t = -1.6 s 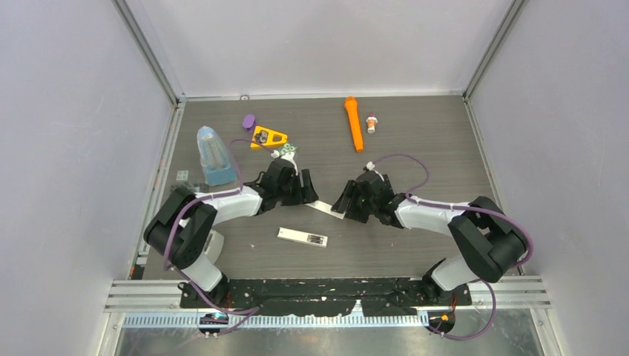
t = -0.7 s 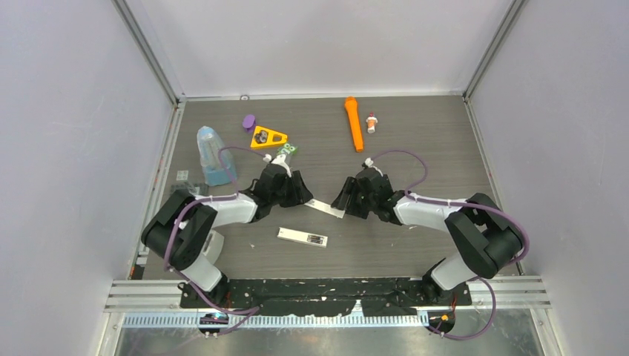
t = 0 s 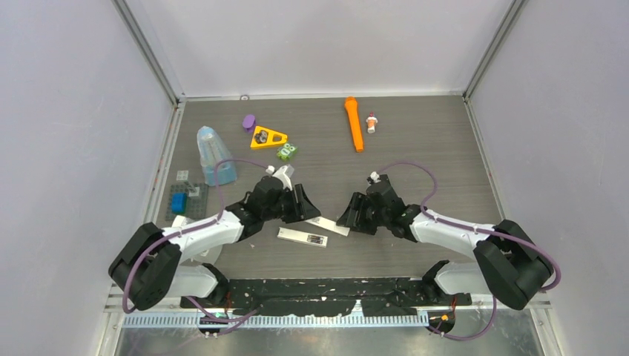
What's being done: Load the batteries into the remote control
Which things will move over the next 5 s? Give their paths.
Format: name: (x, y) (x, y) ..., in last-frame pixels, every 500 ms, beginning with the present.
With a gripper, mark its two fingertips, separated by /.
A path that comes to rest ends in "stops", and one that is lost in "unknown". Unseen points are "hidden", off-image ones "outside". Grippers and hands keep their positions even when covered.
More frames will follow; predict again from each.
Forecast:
white remote battery cover: (326, 225) (323, 231) (320, 236) (325, 231) (334, 221) (329, 232) (329, 234) (328, 233) (320, 227) (305, 230) (300, 232)
robot's left gripper: (310, 214)/(320, 212) (309, 229)/(317, 228) (312, 232)/(315, 231) (314, 232)/(315, 232) (315, 221)/(315, 221) (305, 231)/(306, 232) (304, 235)/(304, 235) (298, 224)/(304, 233) (256, 227)/(279, 225) stops
robot's right gripper: (337, 224)/(350, 228) (335, 234)/(347, 239) (334, 233)/(346, 238) (333, 232)/(346, 237) (342, 223)/(360, 223) (353, 224)/(366, 205) (352, 238)/(354, 226) (346, 234)/(346, 233) (332, 232)/(332, 232) (313, 233)/(314, 233) (308, 233)/(309, 234)

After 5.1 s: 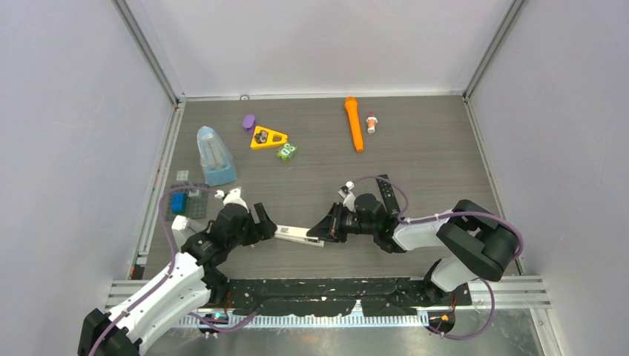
robot's left gripper: (253, 231)/(275, 225) (258, 231)/(277, 226) (260, 233)/(279, 228) (262, 233)/(280, 229) (267, 231)/(282, 229) (273, 233)/(283, 232) stops
robot's right gripper: (307, 234)/(308, 235) (310, 237)/(310, 238) (312, 237)/(312, 238) (313, 238)/(314, 238) (313, 238)/(314, 239) (314, 238)/(315, 239) (314, 238)/(315, 239) (314, 235)/(320, 239) (322, 238)/(331, 242) stops

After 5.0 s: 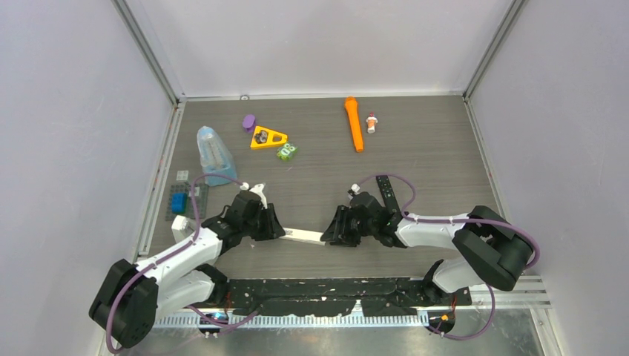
white remote battery cover: (303, 236) (303, 236) (303, 236) (303, 236) (303, 236) (303, 236) (303, 236) (304, 233) (301, 223) stops
robot's left gripper: (277, 233)/(284, 232) (278, 233)/(283, 233) (278, 233)/(283, 233) (278, 233)/(284, 233) (278, 234)/(285, 233) (278, 233)/(285, 233) (278, 233)/(284, 232) (274, 234)/(286, 233) (264, 236)/(289, 234) (261, 237)/(286, 234) (265, 234)/(289, 231)
robot's right gripper: (322, 238)/(331, 242) (323, 235)/(326, 236) (316, 225)/(325, 228) (320, 236)/(334, 238) (312, 239)/(328, 240) (313, 238)/(326, 240) (314, 237)/(326, 239) (322, 232)/(328, 233) (324, 214)/(329, 215) (314, 218)/(337, 217) (310, 234)/(334, 231)

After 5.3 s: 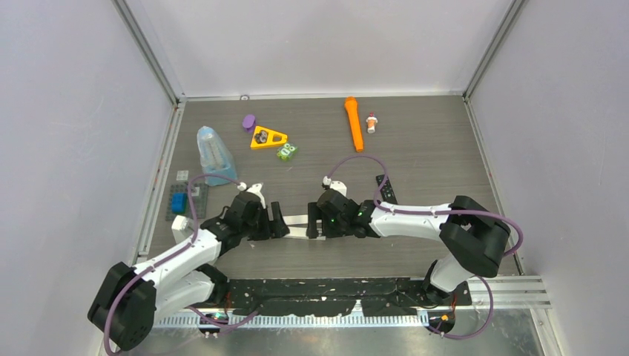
robot's left gripper: (268, 233)/(288, 230) (270, 232)/(288, 230) (271, 232)/(288, 230) (271, 232)/(288, 230) (271, 232)/(288, 230) (271, 232)/(288, 230) (270, 232)/(287, 230) (266, 234)/(286, 232) (258, 222)/(282, 217) (265, 223)/(286, 219) (265, 230)/(284, 227)
robot's right gripper: (308, 234)/(332, 232) (305, 233)/(325, 233) (305, 234)/(321, 235) (302, 234)/(320, 234) (298, 232)/(319, 232) (303, 231)/(319, 231) (303, 231)/(318, 231) (303, 231)/(325, 230) (318, 225)/(339, 224) (318, 222)/(333, 215) (312, 224)/(326, 216)

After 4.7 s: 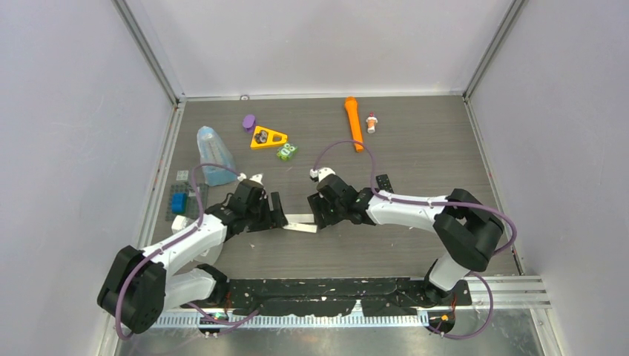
white remote control body: (294, 226) (292, 225) (292, 226) (290, 232) (283, 238) (282, 244) stops
robot's left gripper: (266, 225)/(286, 221) (263, 232)/(282, 229) (257, 230)/(277, 226) (253, 231)/(274, 226) (238, 226)/(260, 217) (229, 220)/(252, 209) (234, 219)/(258, 209) (239, 218)/(263, 211) (252, 229)/(273, 223) stops
robot's right gripper: (316, 222)/(331, 214) (310, 228)/(323, 220) (306, 235)/(315, 225) (303, 239)/(308, 232) (300, 245)/(304, 238) (305, 255)/(307, 244) (305, 264)/(313, 243) (315, 230)/(330, 213) (304, 246)/(308, 240) (297, 247)/(298, 245) (297, 244)/(299, 242)

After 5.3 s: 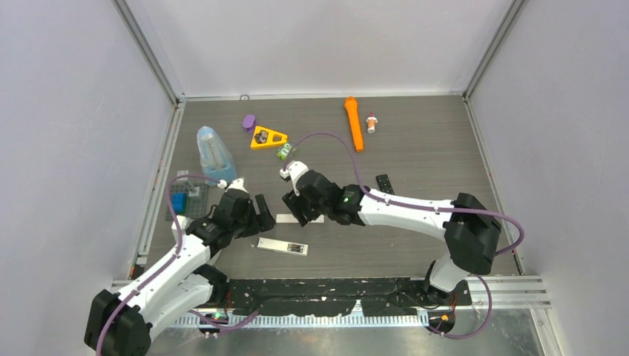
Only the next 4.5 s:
white remote battery cover: (300, 218) (300, 218) (300, 218) (302, 218) (301, 217) (297, 216) (296, 216) (287, 216) stops
robot's left gripper: (253, 227)/(274, 220) (242, 221)/(263, 210) (243, 221)/(263, 211) (246, 221)/(265, 211) (258, 219)/(274, 211) (270, 213)/(282, 207) (280, 207)/(281, 207) (270, 207)/(271, 206) (263, 202)/(264, 201) (265, 208)/(265, 207)
robot's right gripper: (294, 215)/(308, 202) (302, 225)/(309, 205) (304, 226)/(307, 213) (305, 223)/(307, 215) (305, 220)/(308, 213) (299, 223)/(302, 215) (299, 223)/(302, 215) (310, 218)/(321, 196) (308, 232)/(318, 207) (297, 220)/(302, 209)

